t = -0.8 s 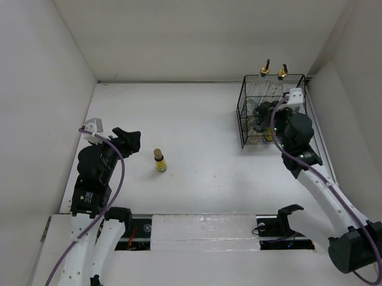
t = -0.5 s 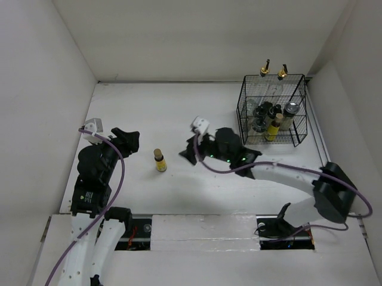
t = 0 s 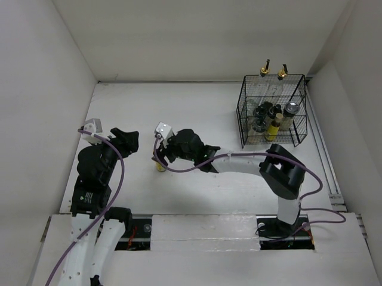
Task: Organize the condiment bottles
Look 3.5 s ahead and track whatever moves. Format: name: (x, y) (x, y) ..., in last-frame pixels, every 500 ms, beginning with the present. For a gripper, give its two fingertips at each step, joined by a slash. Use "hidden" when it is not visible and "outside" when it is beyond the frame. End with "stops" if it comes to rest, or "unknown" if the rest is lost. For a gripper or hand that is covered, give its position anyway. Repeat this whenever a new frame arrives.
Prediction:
small yellow bottle with tan cap: (160, 160) (171, 152) (261, 130) (294, 123) (289, 125) stops
robot's right gripper: (152, 158)/(159, 144) (166, 143)/(170, 137) (298, 90)/(307, 92) (302, 105)/(309, 107) (293, 118)/(300, 120) (292, 114)/(307, 123) (287, 92)/(309, 98) (207, 140)/(218, 120)

